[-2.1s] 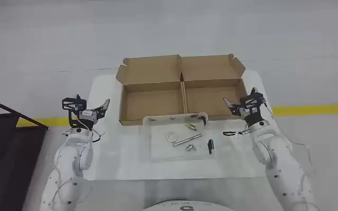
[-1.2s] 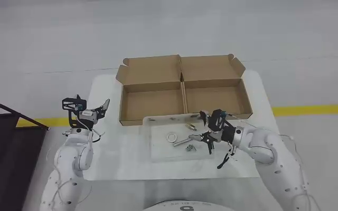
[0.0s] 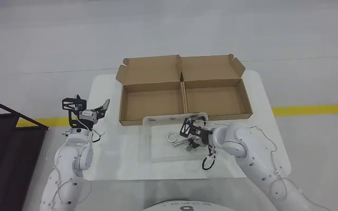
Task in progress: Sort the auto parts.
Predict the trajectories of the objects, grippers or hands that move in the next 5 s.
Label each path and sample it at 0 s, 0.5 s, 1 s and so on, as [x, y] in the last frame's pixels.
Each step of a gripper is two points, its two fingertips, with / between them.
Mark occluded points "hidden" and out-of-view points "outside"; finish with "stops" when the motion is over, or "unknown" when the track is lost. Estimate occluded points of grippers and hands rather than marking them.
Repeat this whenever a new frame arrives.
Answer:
silver metal rod: [187, 140] [187, 140] [186, 139] [183, 135] [181, 129] [178, 124] [183, 117] [188, 110] [193, 102] [198, 94] [201, 93]
silver metal ring: [172, 137] [172, 137] [171, 137] [171, 135] [171, 132] [171, 129] stops
small metal clip: [191, 148] [191, 148] [190, 149] [189, 150] [187, 152] stops
robot's right gripper: [182, 144]/[187, 130] [178, 147]/[182, 133] [177, 148]/[181, 134] [176, 138]/[176, 138] [174, 126]/[174, 126] [174, 118]/[174, 118] [185, 109]/[185, 109] [189, 103]/[189, 103] [196, 93]/[196, 92] [208, 79]/[207, 79] [209, 79]/[209, 79]

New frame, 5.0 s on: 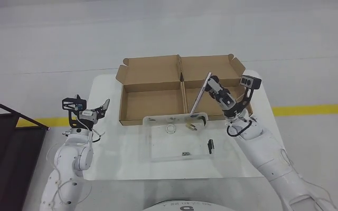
silver metal rod: [201, 93] [222, 91] [233, 94] [227, 98] [224, 99] stops
robot's right gripper: [209, 79]/[209, 79] [230, 80]/[230, 80] [244, 85]/[244, 85] [233, 88]/[234, 88] [229, 87]/[234, 90] [215, 106]/[213, 96] [211, 117]/[209, 98] [194, 136]/[202, 118] [186, 136]/[197, 122] [183, 133]/[193, 122] [178, 137]/[188, 125]

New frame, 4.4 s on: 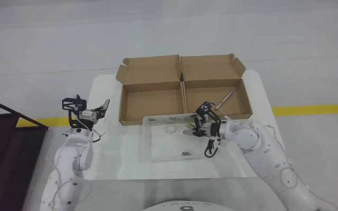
brass fitting: [192, 127] [189, 127] [187, 127] [184, 128] [179, 129] [179, 128] [188, 124] [192, 117] [186, 116] [181, 110] [183, 97]
robot's right gripper: [183, 134]/[195, 121] [179, 136]/[189, 125] [180, 133]/[192, 121] [179, 133]/[187, 125] [177, 131]/[178, 130] [177, 127]/[178, 126] [190, 120]/[189, 119] [195, 113]/[193, 112] [188, 112]/[186, 110] [185, 101]/[184, 100] [186, 93]/[186, 91]

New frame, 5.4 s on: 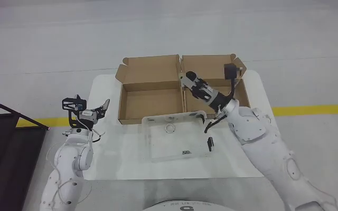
brass fitting: [183, 81] [173, 84] [169, 94] [166, 103] [162, 109] [160, 111] stops
robot's left gripper: [76, 96]/[110, 100] [76, 96]/[110, 100] [76, 96]/[110, 100] [76, 96]/[110, 100] [76, 96]/[110, 100] [76, 96]/[110, 100] [76, 96]/[110, 100] [99, 97]/[132, 113] [111, 99]/[143, 119] [152, 120]/[170, 149] [161, 118]/[179, 144]
robot's right gripper: [182, 77]/[182, 76] [169, 82]/[171, 82] [166, 92]/[167, 92] [163, 95]/[170, 94] [155, 86]/[159, 84] [183, 94]/[182, 89] [221, 92]/[217, 86] [224, 94]/[219, 87] [225, 96]/[218, 87] [224, 94]/[218, 87] [223, 93]/[219, 88]

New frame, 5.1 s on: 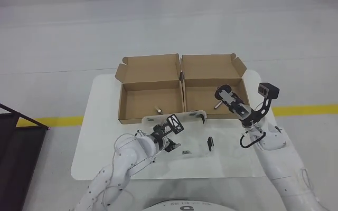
brass fitting: [160, 111] [160, 111] [160, 111] [160, 111] [160, 109] [161, 107] [164, 105] [168, 102] [173, 99] stops
robot's left gripper: [163, 120]/[180, 146] [164, 119]/[183, 142] [165, 123]/[183, 146] [171, 123]/[188, 147] [165, 119]/[183, 131] [167, 121]/[177, 129] [169, 125]/[178, 134] [169, 121]/[179, 130] [168, 122]/[177, 127] [172, 127]/[173, 128] [172, 124]/[173, 124]

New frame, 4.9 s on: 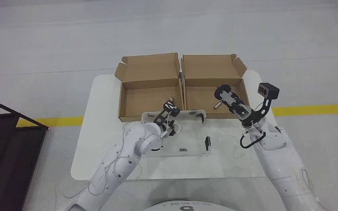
silver metal ring: [175, 129] [171, 124] [168, 122] [167, 123] [155, 111] [141, 98] [129, 87] [141, 82] [146, 81] [146, 87] [145, 98]
robot's left gripper: [173, 125]/[174, 125] [167, 121]/[167, 121] [167, 118]/[167, 118] [168, 119]/[168, 119] [139, 97]/[139, 97] [129, 90]/[129, 90] [129, 82]/[129, 82] [141, 77]/[142, 77] [143, 79]/[144, 79] [143, 91]/[144, 91] [139, 93]/[155, 92]

